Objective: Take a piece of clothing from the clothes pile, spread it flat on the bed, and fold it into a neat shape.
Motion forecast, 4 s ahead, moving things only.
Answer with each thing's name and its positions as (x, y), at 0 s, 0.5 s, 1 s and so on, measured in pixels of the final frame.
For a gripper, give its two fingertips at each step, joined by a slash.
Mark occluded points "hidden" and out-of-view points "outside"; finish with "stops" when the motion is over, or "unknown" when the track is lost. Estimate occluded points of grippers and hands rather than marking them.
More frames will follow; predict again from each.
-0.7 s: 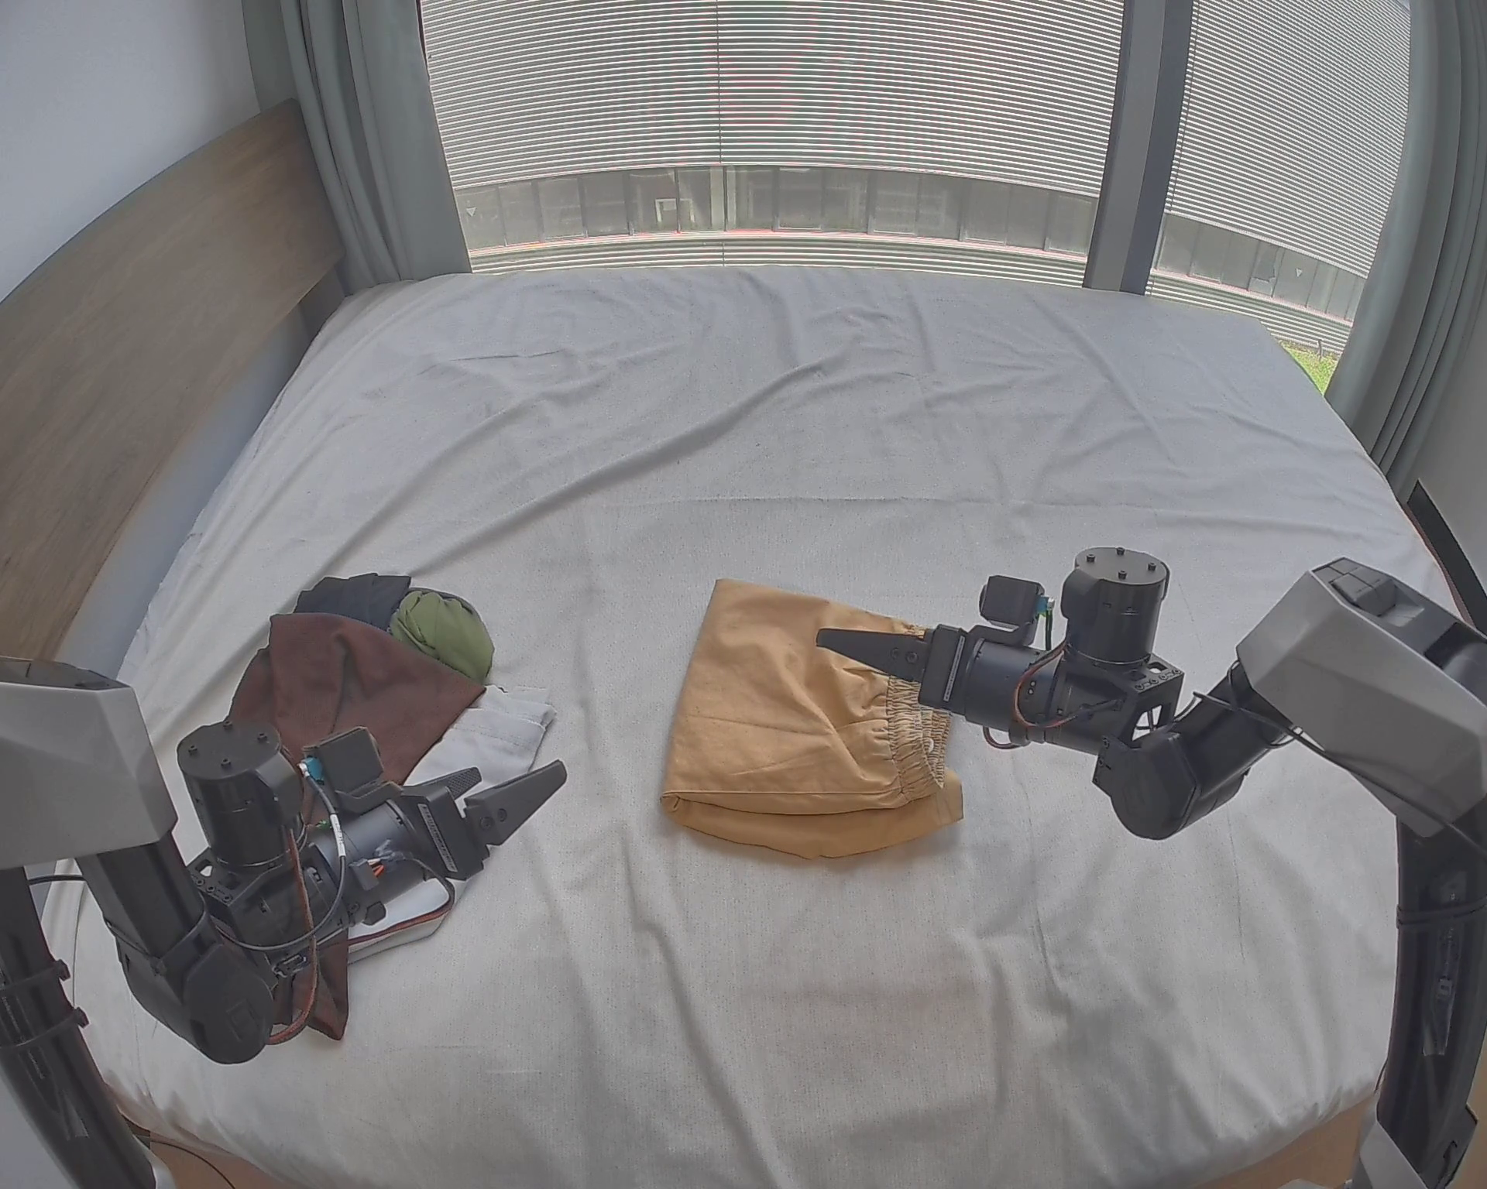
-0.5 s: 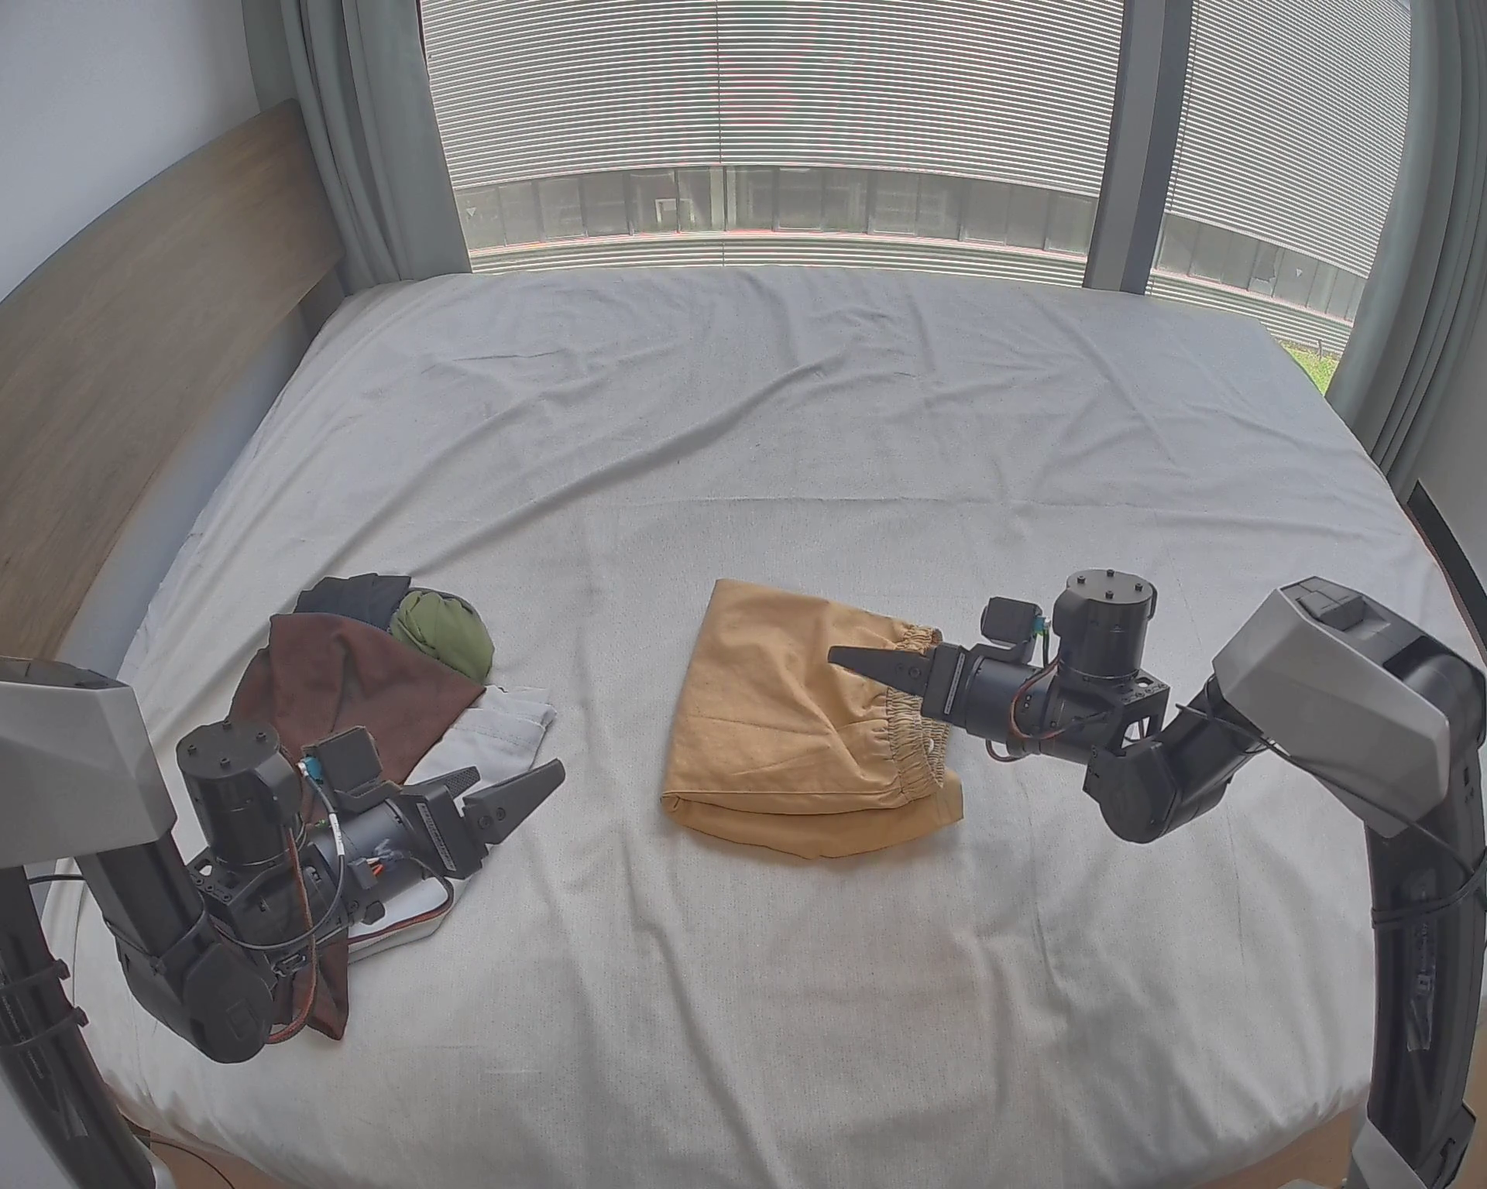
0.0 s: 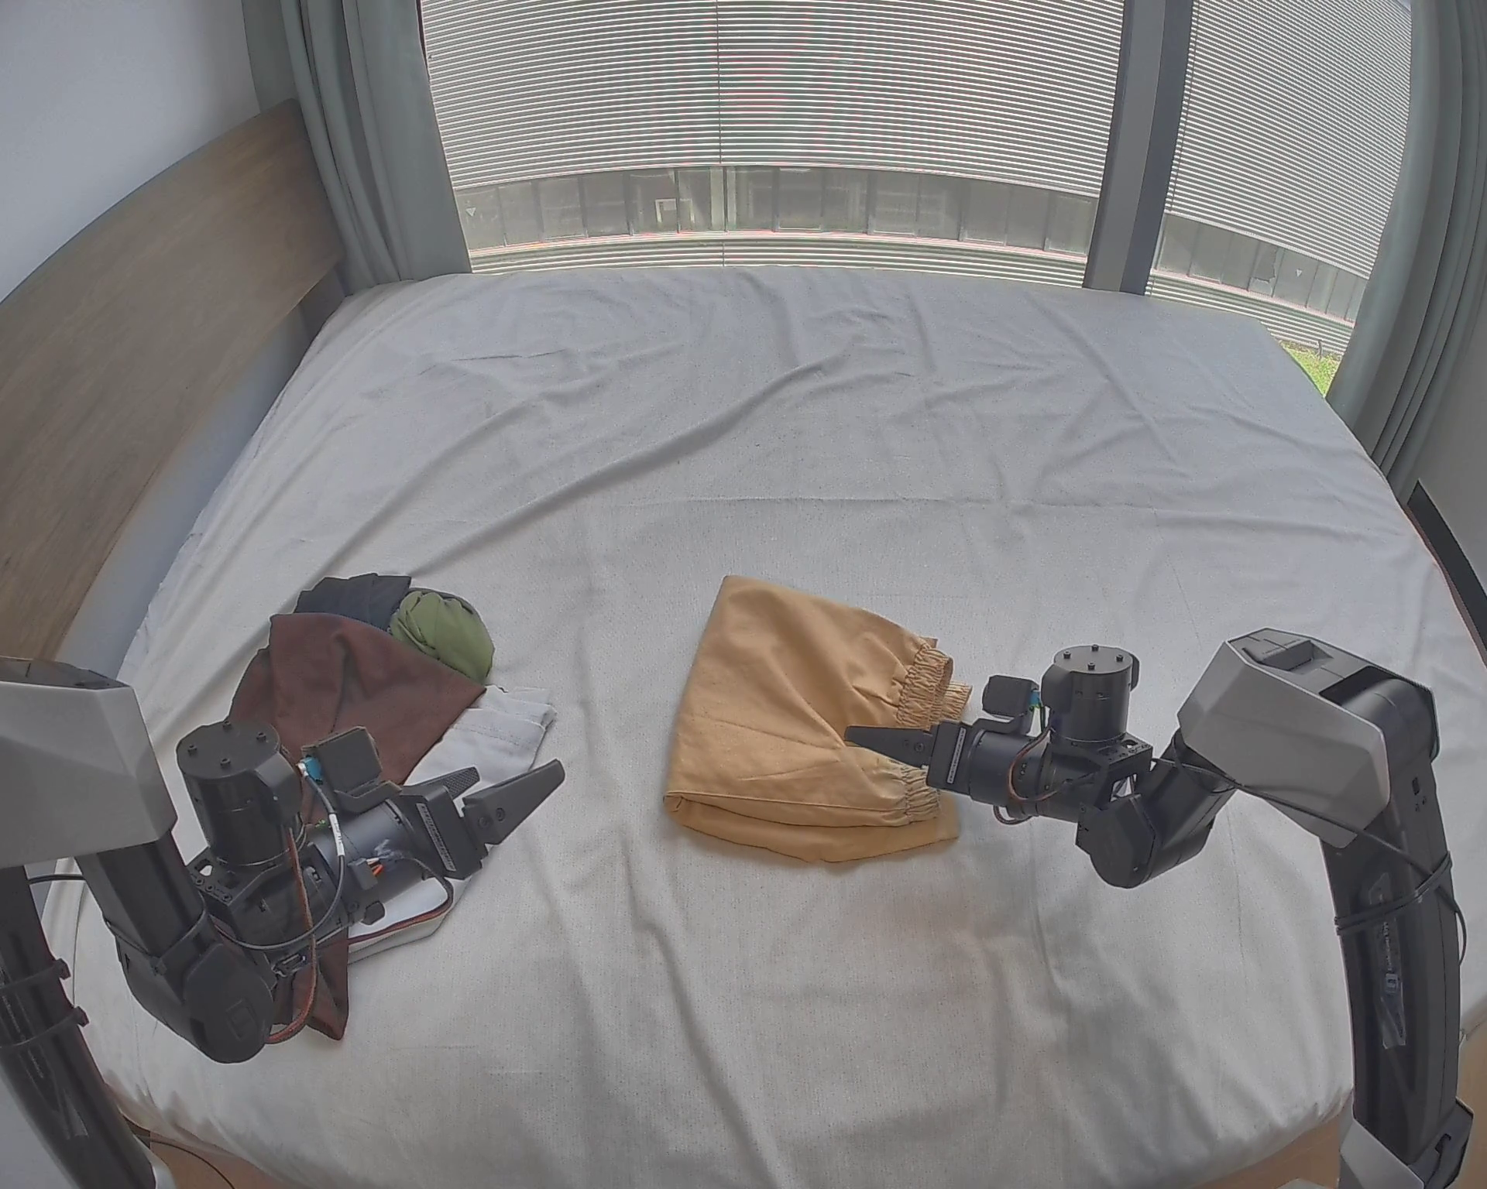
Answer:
robot's left gripper: (475, 770)/(556, 768) (474, 758)/(553, 753) (414, 666)/(488, 669) (259, 657)/(298, 700) (184, 830)/(210, 928) (121, 945)/(145, 1086) (74, 955)/(148, 1073) (63, 958)/(157, 1047) (60, 992)/(162, 1046)
robot's right gripper: (852, 728)/(905, 744) (867, 706)/(919, 721) (1019, 550)/(1057, 574) (1385, 567)/(1363, 556) (1482, 830)/(1466, 739) (1422, 1060)/(1455, 933) (1409, 986)/outside (1409, 986)/outside (1406, 988)/(1484, 935)

